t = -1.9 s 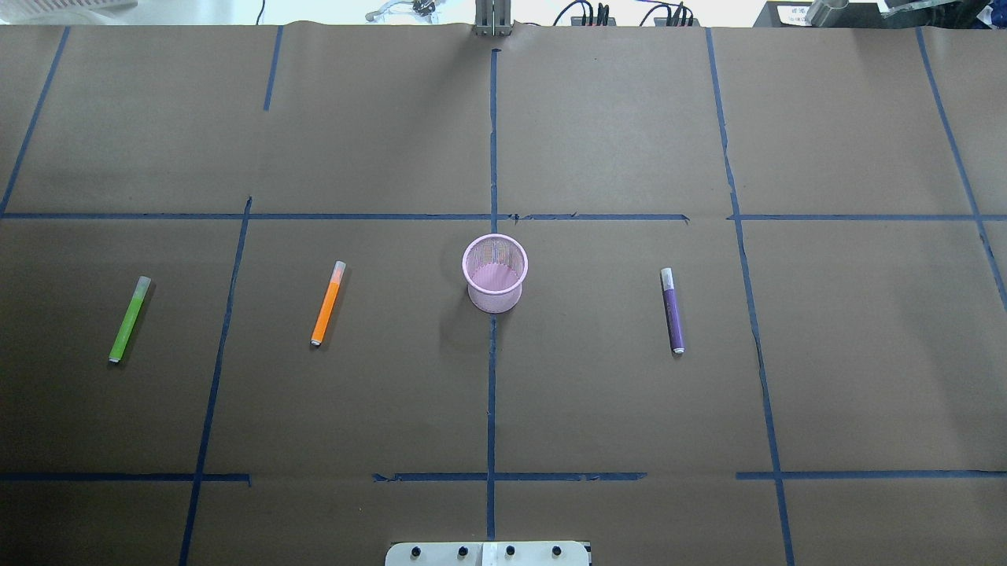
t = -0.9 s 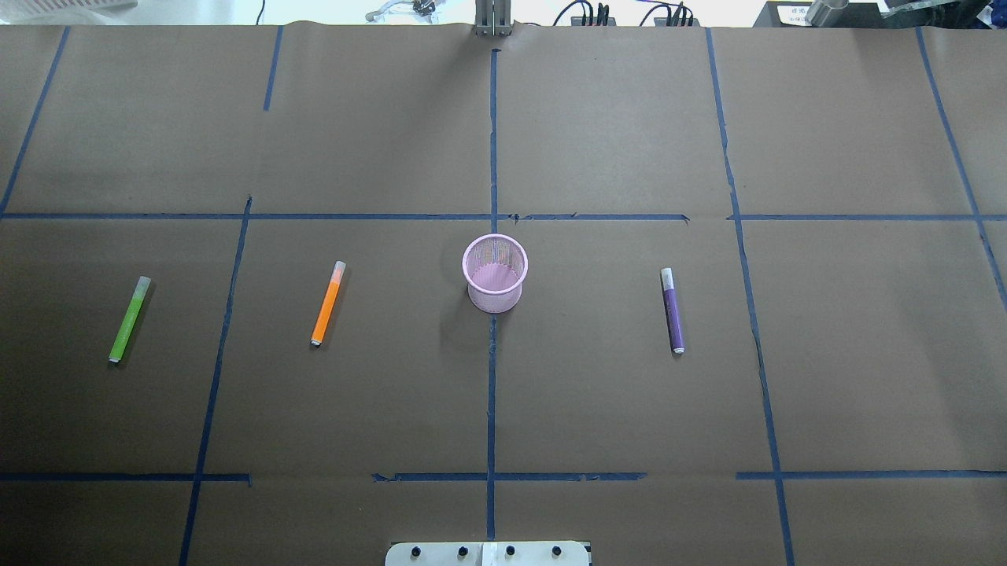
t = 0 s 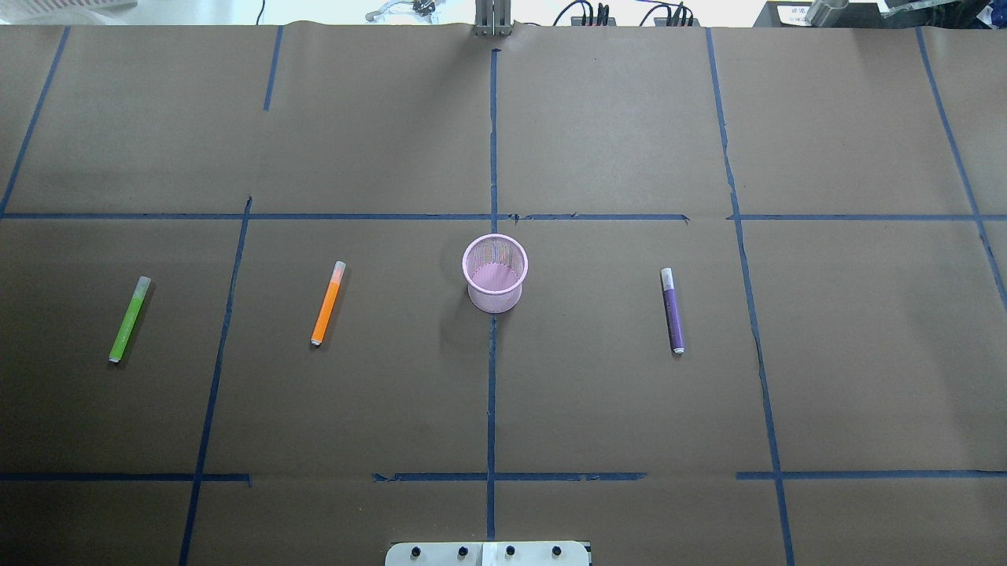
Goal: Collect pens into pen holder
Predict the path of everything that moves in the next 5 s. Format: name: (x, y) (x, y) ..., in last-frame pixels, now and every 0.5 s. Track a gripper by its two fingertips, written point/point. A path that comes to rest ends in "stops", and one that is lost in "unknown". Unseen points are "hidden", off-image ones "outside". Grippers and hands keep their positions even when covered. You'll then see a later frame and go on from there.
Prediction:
green pen: (129, 321) (129, 321) (129, 321) (129, 321) (129, 321) (129, 321) (129, 321) (129, 320) (128, 318) (140, 307) (181, 286)
robot's left gripper: outside outside outside/(29, 276) (39, 272)/(96, 280) (80, 282)/(138, 291) (103, 291)/(153, 300) (117, 296)/(152, 303) (123, 299)/(151, 305) (131, 303)/(142, 305) (137, 298)/(146, 300) (174, 262)/(183, 265)

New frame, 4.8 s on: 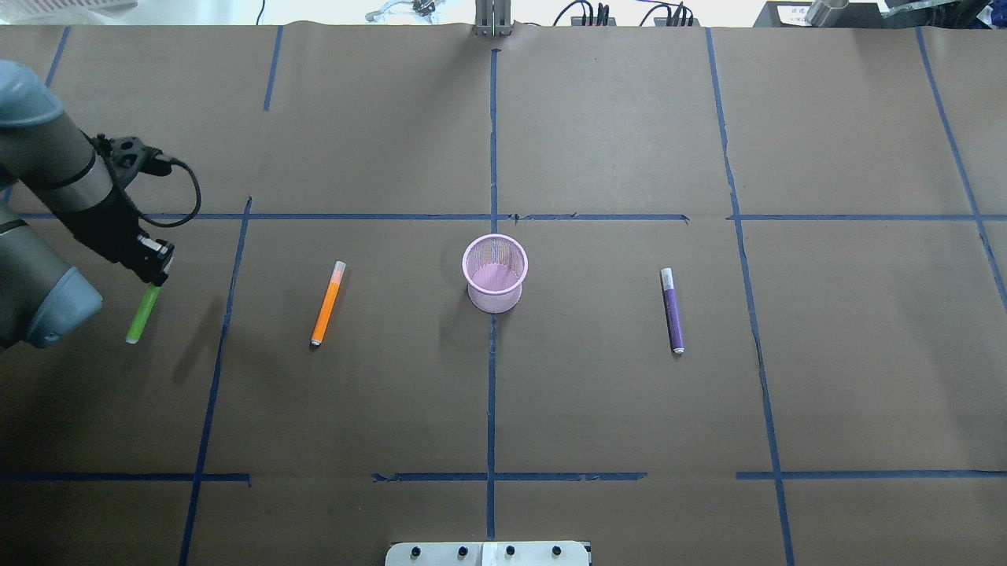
green pen: (148, 300) (241, 260) (333, 219) (431, 199) (487, 205) (506, 221) (499, 247) (488, 274) stops
robot's left gripper: (154, 280)/(163, 282) (227, 225)/(237, 227) (330, 188)/(340, 192) (436, 182)/(447, 187) (492, 179)/(502, 184) (507, 203)/(517, 208) (495, 210)/(520, 222) (476, 207)/(510, 223) (396, 185)/(430, 196) (302, 160)/(337, 165) (279, 158)/(316, 161)

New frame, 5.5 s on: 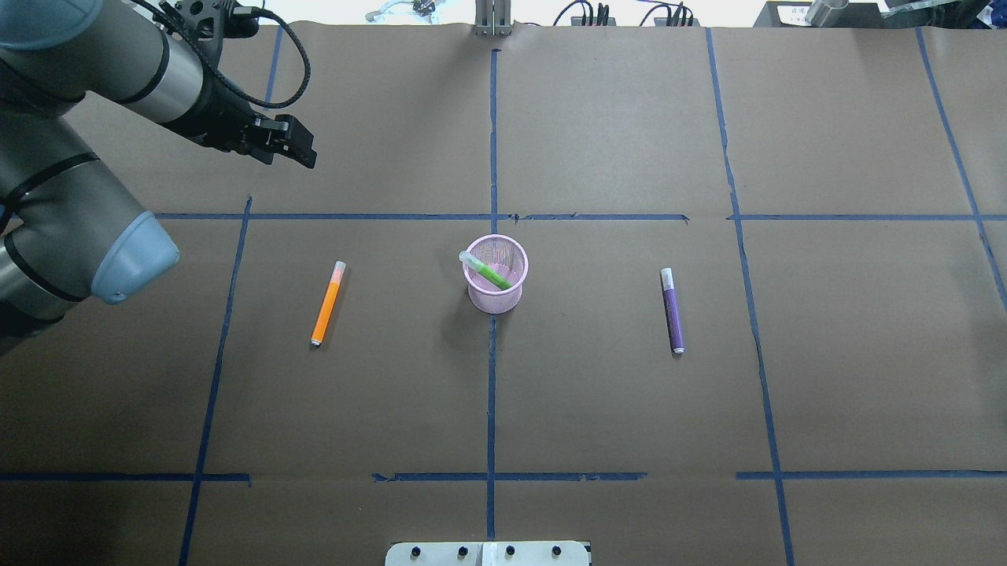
yellow pen: hidden hidden hidden hidden hidden hidden hidden (1001, 206) (923, 161) (789, 143) (642, 140)
robot's left gripper: (274, 159)/(313, 162) (270, 157)/(314, 161) (269, 158)/(313, 162) (268, 158)/(312, 162) (266, 158)/(311, 162) (261, 162)/(306, 166) (261, 162)/(306, 166) (259, 160)/(306, 165) (255, 163)/(302, 168) (252, 159)/(299, 163) (249, 156)/(298, 161)
robot's right gripper: outside outside outside outside outside outside outside outside (922, 160)/(929, 155) (796, 123)/(805, 119) (633, 140)/(643, 139)

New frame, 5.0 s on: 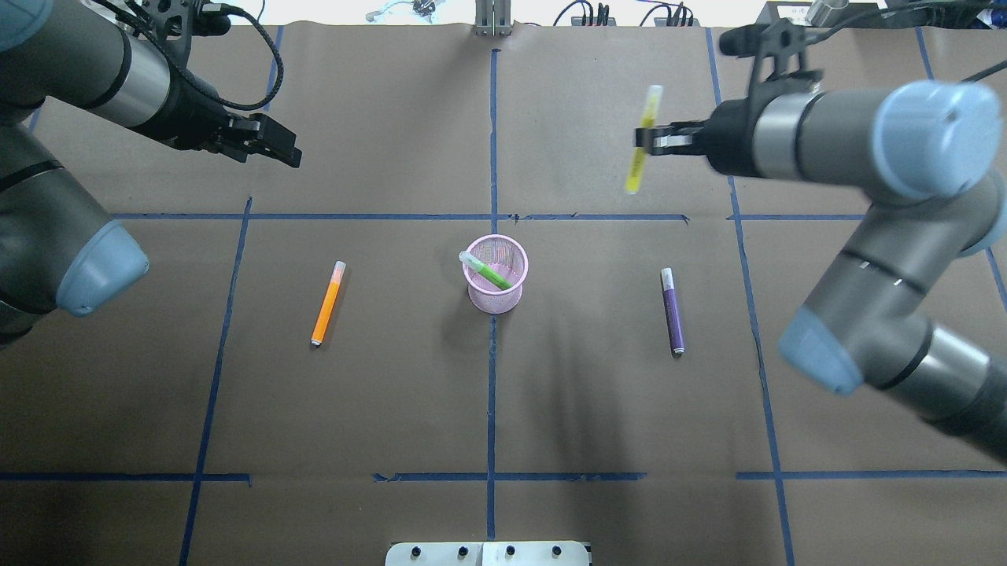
yellow pen: (644, 140) (536, 191) (514, 218) (513, 227) (503, 234) (492, 263) stops
robot's left gripper: (249, 156)/(298, 161) (247, 155)/(298, 160) (247, 156)/(299, 161) (247, 155)/(299, 160) (247, 155)/(299, 160) (247, 155)/(300, 160) (246, 155)/(300, 160) (241, 156)/(300, 160) (257, 185)/(314, 185) (291, 236)/(345, 239) (310, 263)/(361, 271)
robot's right gripper: (634, 139)/(644, 138) (521, 190)/(533, 190) (509, 211)/(521, 210) (509, 219)/(520, 219) (501, 224)/(513, 224) (494, 226)/(518, 225) (478, 217)/(524, 216) (510, 208)/(553, 210) (554, 191)/(601, 195) (603, 170)/(652, 178) (627, 167)/(675, 175)

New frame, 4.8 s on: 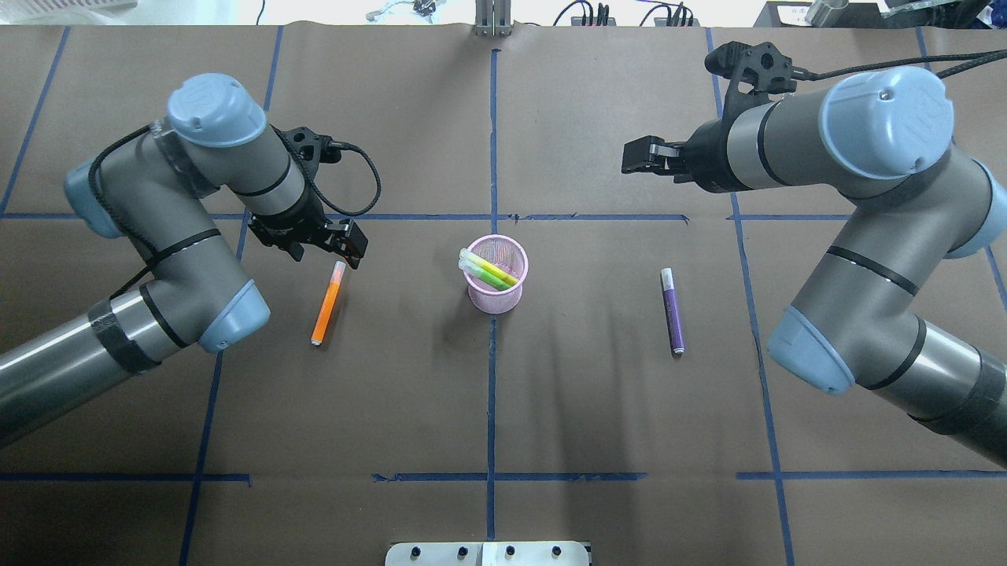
orange pen: (327, 303) (327, 303) (327, 303) (327, 303) (327, 303) (327, 303) (330, 300) (348, 271) (392, 230) (460, 203) (500, 217)
robot's left gripper: (304, 256)/(356, 263) (315, 271)/(363, 281) (313, 281)/(356, 290) (318, 291)/(351, 298) (322, 294)/(343, 299) (323, 296)/(339, 300) (327, 296)/(337, 298) (345, 263)/(356, 265) (384, 217)/(395, 221) (459, 198)/(470, 203) (501, 213)/(511, 219)
robot's right gripper: (624, 166)/(672, 175) (627, 166)/(676, 176) (627, 165)/(675, 175) (627, 164)/(676, 173) (627, 158)/(676, 168) (629, 156)/(678, 165) (630, 155)/(679, 165) (633, 149)/(683, 160) (637, 145)/(687, 157) (640, 140)/(691, 152) (642, 138)/(694, 151)

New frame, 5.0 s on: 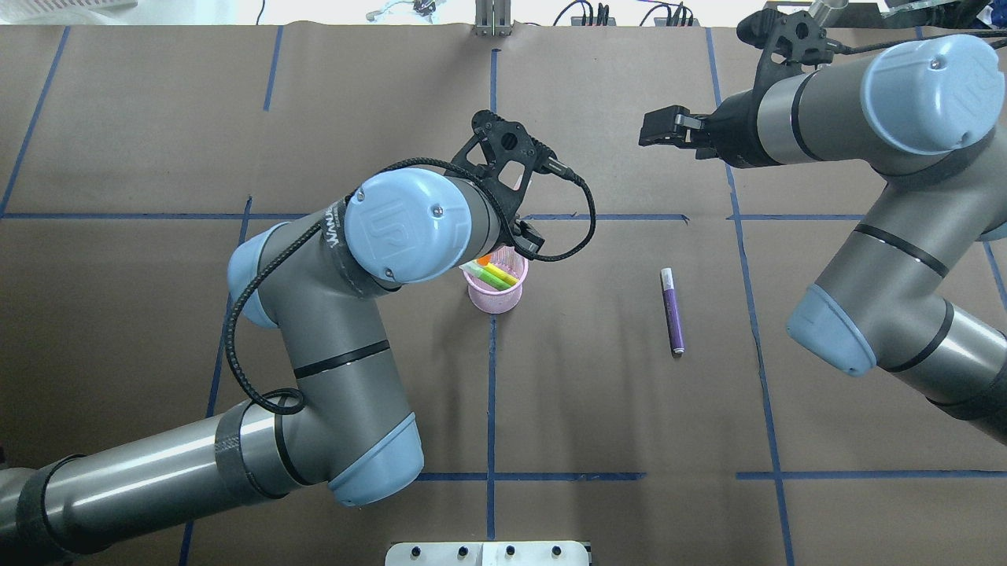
orange pen: (500, 217) (509, 243) (513, 258) (512, 265) stops
purple pen: (672, 311) (672, 311) (672, 311) (672, 311) (672, 311) (672, 311) (672, 311) (672, 311) (670, 311) (667, 310) (637, 268)
robot's left gripper: (501, 213)/(511, 219) (516, 231)/(526, 238) (507, 244)/(517, 250) (489, 236)/(525, 262) (468, 212)/(510, 241) (378, 194)/(422, 221) (295, 180)/(344, 204) (273, 178)/(326, 203) stops
robot's right gripper: (642, 138)/(694, 151) (641, 138)/(701, 152) (642, 138)/(701, 153) (642, 138)/(701, 153) (648, 154)/(706, 172) (647, 227)/(706, 242) (649, 288)/(704, 294) (650, 293)/(694, 298) (651, 303)/(686, 306) (660, 309)/(671, 310) (634, 275)/(644, 276)

